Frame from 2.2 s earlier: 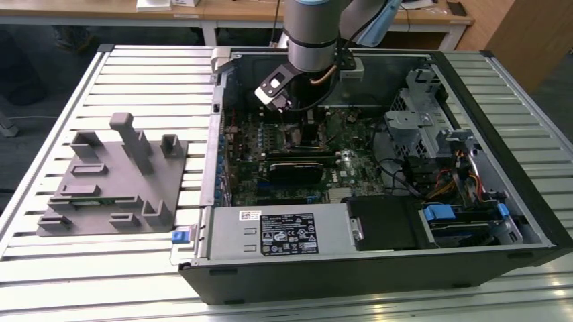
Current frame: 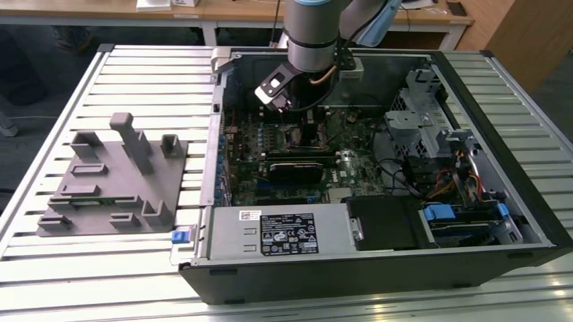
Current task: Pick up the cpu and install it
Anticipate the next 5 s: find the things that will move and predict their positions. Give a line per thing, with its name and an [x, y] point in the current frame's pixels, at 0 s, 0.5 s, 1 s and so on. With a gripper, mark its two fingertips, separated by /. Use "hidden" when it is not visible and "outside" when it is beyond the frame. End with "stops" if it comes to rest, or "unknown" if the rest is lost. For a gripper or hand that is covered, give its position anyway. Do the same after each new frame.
gripper: [305, 148]/[303, 131] [305, 147]/[303, 130] [305, 145]/[303, 132] [305, 140]/[304, 134] [304, 136]/[304, 136] [305, 135]/[305, 134] [305, 133]/[305, 133] [305, 131]/[305, 131] [305, 127]/[305, 127] [306, 123]/[306, 123] [306, 119]/[306, 119]

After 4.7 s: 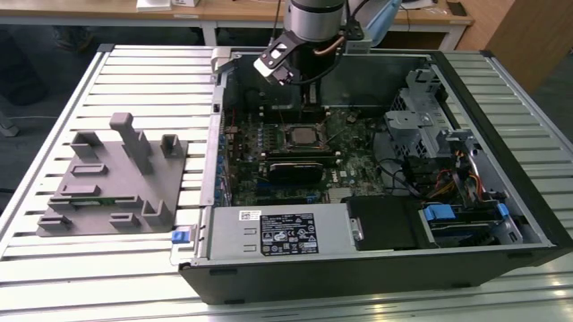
gripper: [306, 122]/[306, 121] [306, 117]/[306, 117] [307, 110]/[307, 110] [308, 108]/[308, 107] [308, 110]/[308, 110] [313, 111]/[313, 110] [320, 111]/[320, 110] [322, 112]/[322, 112] [328, 114]/[328, 113] [336, 114]/[336, 114] [339, 115]/[339, 114]

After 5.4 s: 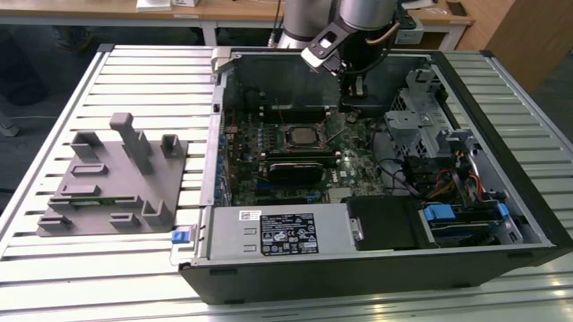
gripper: [343, 115]/[343, 115] [346, 116]/[346, 116] [348, 117]/[348, 116] [350, 117]/[350, 117] [352, 118]/[352, 118] [354, 119]/[353, 119] [354, 122]/[354, 121] [353, 124]/[353, 124] [353, 124]/[353, 124] stops

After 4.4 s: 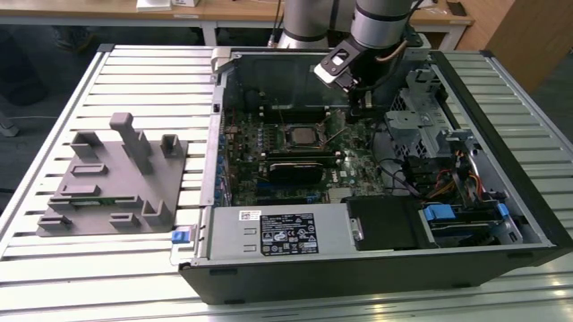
metal CPU socket cover: [327, 123] [327, 123] [327, 123] [326, 123] [326, 123] [325, 123] [323, 123] [322, 123] [318, 124] [312, 128] [306, 132]
gripper: [351, 124]/[351, 124] [349, 124]/[349, 124] [346, 124]/[346, 124] [342, 124]/[342, 124] [339, 124]/[339, 124] [337, 124]/[337, 124] [335, 125]/[335, 125] [332, 126]/[332, 126] [330, 127]/[330, 127] [326, 129]/[326, 128] [318, 129]/[318, 129]

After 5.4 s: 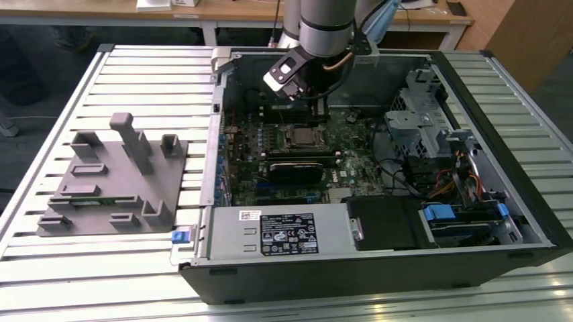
gripper: [312, 130]/[312, 129] [308, 130]/[308, 130] [305, 131]/[305, 131] [300, 133]/[300, 133] [297, 134]/[297, 134] [296, 136]/[296, 135] [295, 137]/[295, 137] stops

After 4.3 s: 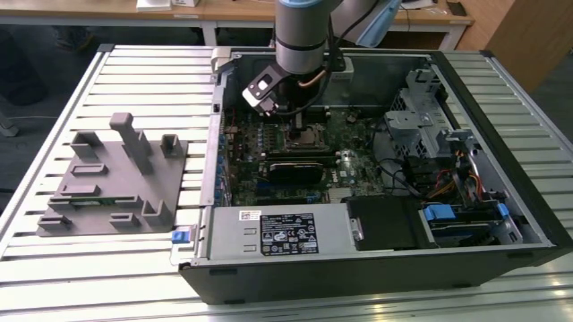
gripper: [295, 140]/[295, 140] [296, 141]/[296, 140] [297, 140]/[297, 140] [297, 137]/[297, 137] [301, 137]/[301, 137] [304, 137]/[304, 137] [305, 137]/[305, 137] [305, 137]/[305, 137] [305, 135]/[305, 135] [305, 132]/[305, 132] [306, 129]/[306, 129]

